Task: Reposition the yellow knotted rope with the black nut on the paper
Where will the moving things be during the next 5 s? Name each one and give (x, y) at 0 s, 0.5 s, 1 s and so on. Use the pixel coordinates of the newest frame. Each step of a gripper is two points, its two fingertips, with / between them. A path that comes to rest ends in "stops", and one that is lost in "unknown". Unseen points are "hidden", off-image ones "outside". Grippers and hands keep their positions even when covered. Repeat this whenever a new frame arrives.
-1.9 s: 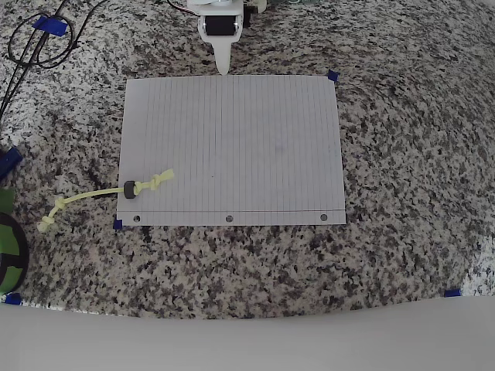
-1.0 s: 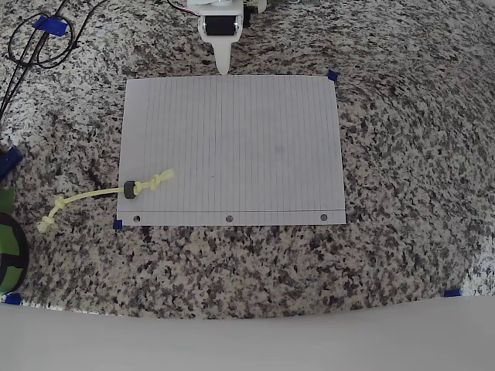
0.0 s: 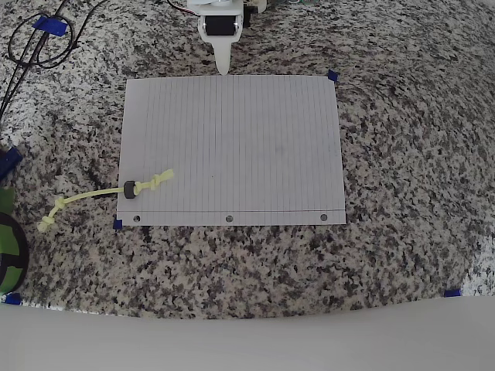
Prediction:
yellow knotted rope with black nut: (106, 195) (106, 195) (106, 195) (106, 195) (106, 195) (106, 195) (106, 195) (106, 195) (106, 196) (105, 196) (91, 182)
white robot gripper: (223, 73)/(224, 74) (214, 76)/(215, 76) (202, 82)/(203, 83) (179, 108)/(180, 111) (158, 138)/(159, 143) (155, 166)/(157, 176) (156, 173)/(159, 186) (159, 175)/(166, 189) (161, 180)/(166, 192) (158, 184)/(160, 192) (145, 180)/(146, 186)

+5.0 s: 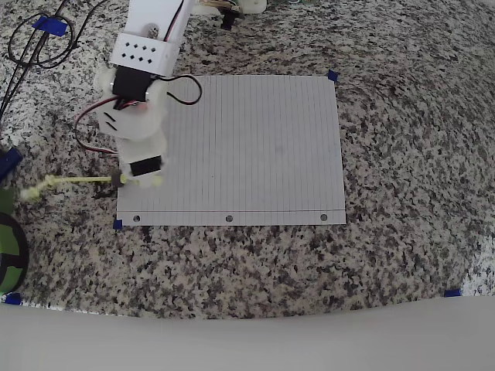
yellow knotted rope with black nut: (91, 182) (84, 143) (77, 103) (118, 108) (160, 113) (178, 118) (194, 118) (205, 118) (215, 116) (219, 122) (221, 129)
white robot gripper: (145, 180)/(146, 186) (103, 133)/(97, 139) (62, 87)/(47, 92) (119, 89)/(111, 94) (176, 91)/(176, 95) (215, 94)/(220, 98) (239, 94)/(251, 98) (251, 96)/(263, 100) (265, 95)/(273, 99) (256, 99)/(266, 105) (242, 104)/(255, 113)

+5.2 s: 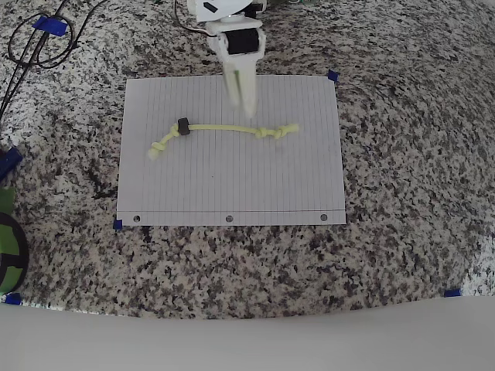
yellow knotted rope with black nut: (222, 132) (222, 132) (222, 132) (222, 132) (222, 132) (220, 130) (187, 131) (122, 115) (88, 73) (125, 84) (155, 82)
white robot gripper: (236, 107)/(251, 117) (198, 126)/(207, 136) (169, 139)/(175, 150) (155, 145)/(162, 157) (158, 143)/(166, 158) (158, 143)/(165, 154) (131, 137)/(134, 146) (78, 102)/(76, 110) (64, 52)/(64, 57) (102, 67)/(116, 70) (143, 68)/(161, 71)

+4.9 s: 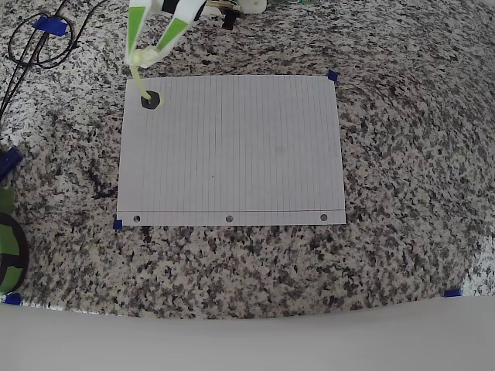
yellow knotted rope with black nut: (145, 78) (199, 97) (216, 107) (240, 103) (253, 114) (253, 114) (253, 114) (253, 114) (247, 109) stops
white robot gripper: (128, 63)/(145, 66) (207, 88)/(225, 88) (256, 94)/(271, 90) (285, 88)/(300, 83) (285, 88)/(319, 77) (255, 88)/(280, 83) (203, 87)/(208, 92) (205, 75)/(209, 78) (168, 108)/(170, 114) (188, 73)/(191, 75) (190, 80)/(191, 82)

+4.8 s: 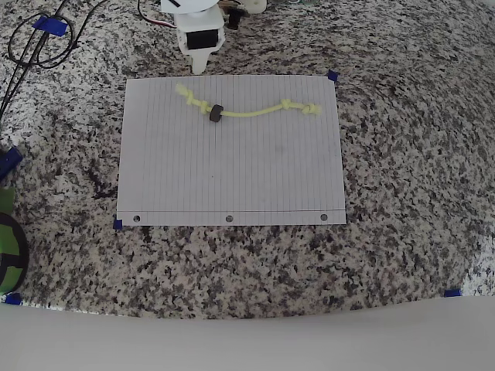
white robot gripper: (196, 73)/(197, 74) (182, 92)/(183, 94) (177, 93)/(178, 95) (174, 92)/(175, 94) (187, 83)/(189, 86) (212, 75)/(213, 77) (217, 73)/(218, 75) stops

